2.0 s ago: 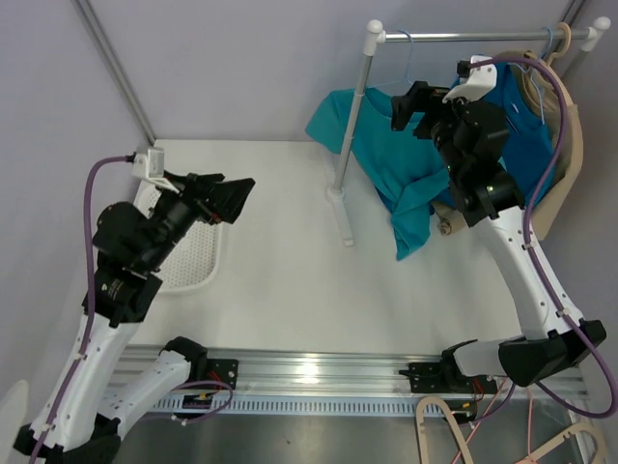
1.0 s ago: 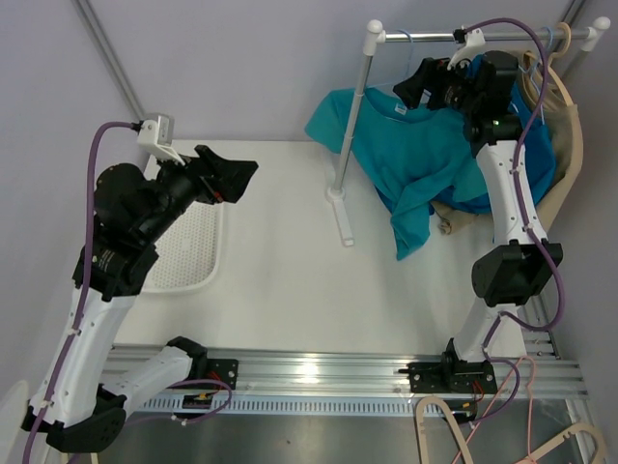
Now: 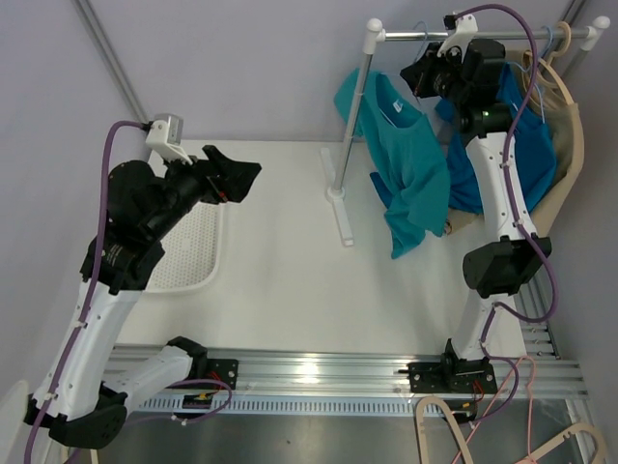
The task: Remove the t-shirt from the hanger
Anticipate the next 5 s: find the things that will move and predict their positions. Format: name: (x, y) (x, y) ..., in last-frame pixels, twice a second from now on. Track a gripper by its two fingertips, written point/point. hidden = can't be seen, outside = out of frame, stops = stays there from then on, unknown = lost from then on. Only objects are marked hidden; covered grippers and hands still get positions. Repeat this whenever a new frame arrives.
teal t-shirt: (402, 161) (399, 174) (391, 201) (383, 225) (382, 225) (379, 234) (365, 240) (316, 194) (194, 159) (153, 177) (171, 201)
light blue wire hanger: (410, 92) (415, 99) (415, 116) hidden hidden (439, 160) (414, 181) (421, 139) (413, 107) (409, 95) (403, 98)
robot's left gripper: (227, 163)/(259, 164) (231, 161)/(264, 165) (324, 181)/(344, 219) (340, 211)/(357, 248) (358, 242)/(358, 242) (344, 277)/(344, 277) (356, 217)/(356, 217) (295, 105)/(295, 105) (113, 21)/(113, 21) (139, 49)/(139, 49) (162, 151)/(162, 151)
robot's right gripper: (402, 72)/(403, 72) (426, 48)/(426, 48) (422, 125)/(422, 125) (430, 123)/(431, 124) (445, 117)/(445, 117) (472, 129)/(472, 129) (403, 154)/(403, 155) (419, 95)/(419, 95) (406, 69)/(407, 69) (401, 59)/(402, 59) (386, 81)/(391, 81)

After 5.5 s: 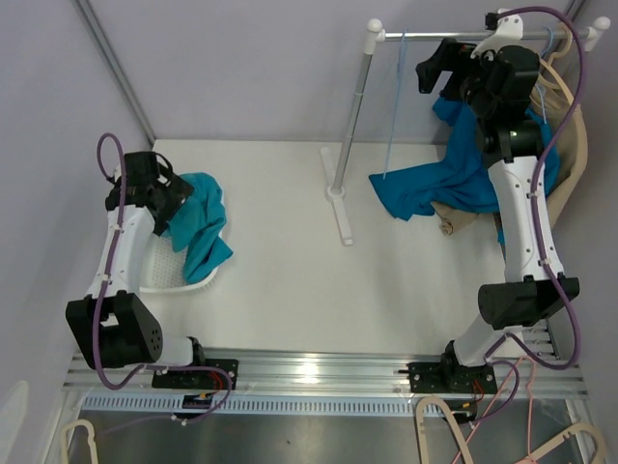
blue t-shirt: (478, 153) (478, 153) (478, 153) (475, 152) (470, 150) (461, 148) (454, 147) (447, 156) (444, 191) (435, 215) (426, 219)
light blue wire hanger: (531, 87) (531, 87) (531, 87) (528, 87) (523, 87) (514, 87) (502, 87) (490, 95) (495, 143) (488, 171) (475, 172)
robot's left gripper: (168, 223)/(188, 195) (184, 184)/(212, 160) (218, 160)/(250, 145) (237, 167)/(270, 157) (240, 167)/(274, 158) (244, 166)/(278, 159) (254, 167)/(287, 161) (249, 164)/(285, 161) (317, 188)/(349, 215) (372, 242)/(392, 284) (433, 266)/(434, 267)
robot's right gripper: (421, 66)/(458, 69) (514, 65)/(557, 80) (516, 83)/(549, 96) (508, 97)/(515, 99) (502, 81)/(523, 87) (509, 70)/(509, 71) (506, 69)/(506, 69) (498, 60)/(498, 60) (526, 121)/(526, 121) (499, 148)/(499, 148) (490, 145)/(490, 146)

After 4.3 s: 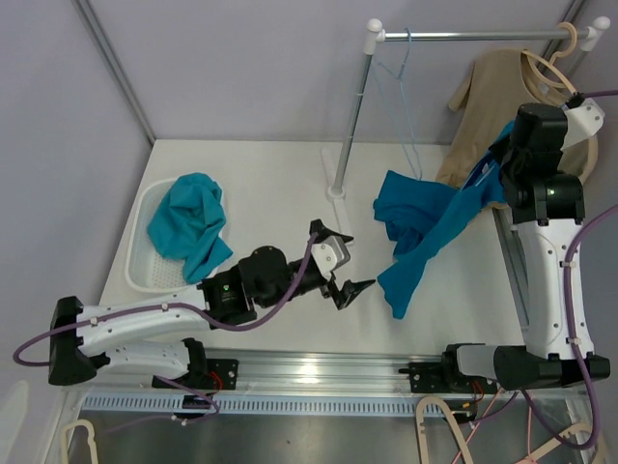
blue t-shirt: (439, 215) (430, 215) (422, 225) (414, 235) (406, 245) (393, 251) (316, 187) (217, 158) (191, 191) (194, 217) (194, 220)
light blue wire hanger: (493, 172) (480, 170) (468, 175) (456, 181) (441, 190) (445, 156) (439, 116) (435, 98) (426, 98) (416, 101) (415, 100)
robot's left gripper: (353, 238)/(374, 277) (405, 245)/(423, 288) (423, 277)/(423, 277) (416, 331)/(416, 331) (426, 286)/(426, 286) (387, 271)/(387, 271) (296, 101)/(296, 101) outside (130, 109)/(130, 109) (164, 177)/(170, 173) (167, 213)/(194, 189)
robot's right gripper: (510, 142)/(510, 142) (497, 146)/(497, 146) (490, 142)/(490, 142) (477, 136)/(477, 136) (442, 158)/(442, 158) (458, 144)/(459, 144) (427, 82)/(427, 82) (440, 61)/(440, 61) (417, 73)/(417, 73) (397, 82)/(405, 82) (457, 71)/(485, 76)

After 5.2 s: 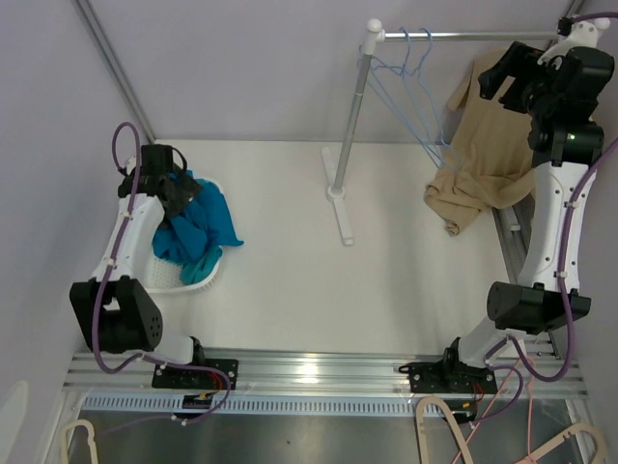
tan t-shirt: (512, 145) (512, 145) (508, 145) (504, 145) (497, 146) (489, 150) (483, 149) (475, 156) (464, 191) (450, 220) (437, 232)
beige plastic hanger: (554, 87) (554, 87) (554, 87) (553, 87) (546, 87) (533, 88) (516, 83) (502, 89) (508, 131) (494, 172) (475, 187)
robot's left gripper: (170, 222)/(193, 197) (177, 226)/(199, 201) (157, 179)/(182, 151) (166, 187)/(193, 159) (166, 189)/(194, 163) (171, 187)/(199, 162) (176, 180)/(205, 157) (203, 165)/(237, 152) (257, 164)/(295, 171) (343, 232)/(363, 265) (411, 250)/(422, 294)
robot's right gripper: (483, 76)/(517, 86) (518, 79)/(560, 91) (545, 67)/(588, 80) (553, 75)/(574, 81) (536, 78)/(557, 85) (539, 80)/(543, 81) (522, 65)/(526, 66) (503, 60)/(508, 61) (524, 79)/(528, 81) (495, 153)/(498, 157) (471, 166)/(474, 170)

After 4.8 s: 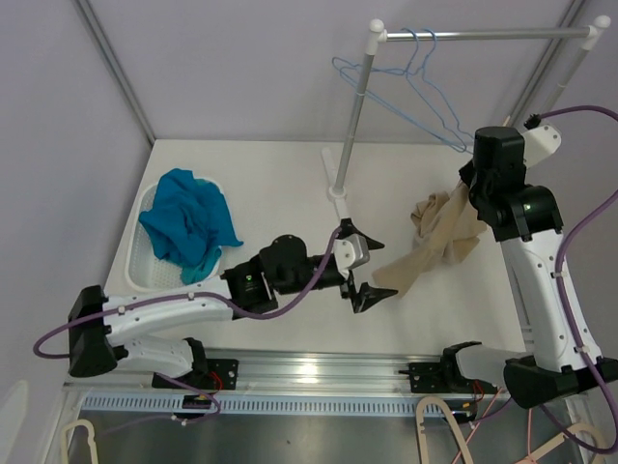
tan t-shirt: (439, 230) (433, 236) (427, 268) (419, 289) (404, 276) (367, 258) (276, 203) (185, 148) (174, 188) (180, 214) (189, 226)
light blue wire hanger: (402, 93) (407, 98) (406, 102) (403, 103) (399, 101) (398, 101) (398, 101) (398, 101) (401, 103) stops
beige plastic hanger: (478, 189) (470, 185) (466, 191) (463, 199) (455, 184) (444, 137) (447, 113) (451, 90) (440, 93) (432, 97) (429, 103)
robot's left gripper: (385, 248)/(398, 290) (435, 269)/(437, 277) (440, 359)/(440, 359) (427, 323)/(427, 323) (391, 278)/(391, 278) (346, 182)/(346, 182) (250, 34)/(250, 34) (109, 33)/(109, 33) (106, 138)/(106, 138) (121, 206)/(121, 206) (177, 238)/(177, 238)
robot's right gripper: (477, 164)/(480, 167) (472, 167)/(475, 170) (472, 170)/(476, 173) (451, 177)/(455, 179) (467, 158)/(472, 160) (448, 116)/(452, 117) (457, 75)/(461, 76) (453, 65)/(457, 66) (440, 72)/(443, 73) (427, 77)/(431, 78) (428, 85)/(432, 85)

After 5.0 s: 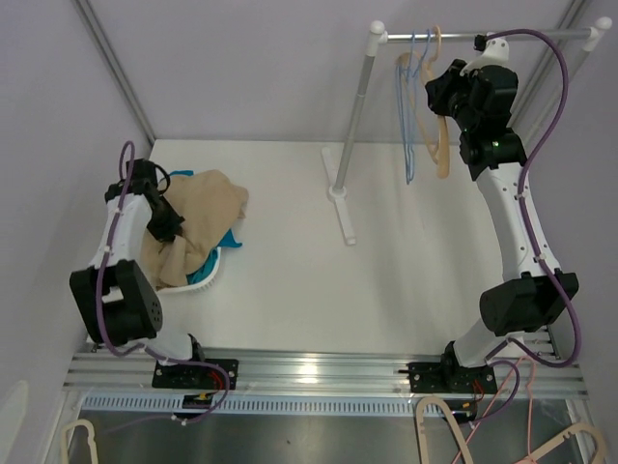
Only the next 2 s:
robot's left gripper: (178, 239)/(178, 239) (168, 250)/(197, 232) (157, 218)/(189, 199) (174, 202)/(207, 192) (199, 215)/(229, 218)
robot's right gripper: (428, 85)/(432, 86) (429, 85)/(432, 86) (439, 80)/(443, 81) (454, 74)/(491, 88) (483, 158)/(521, 179)

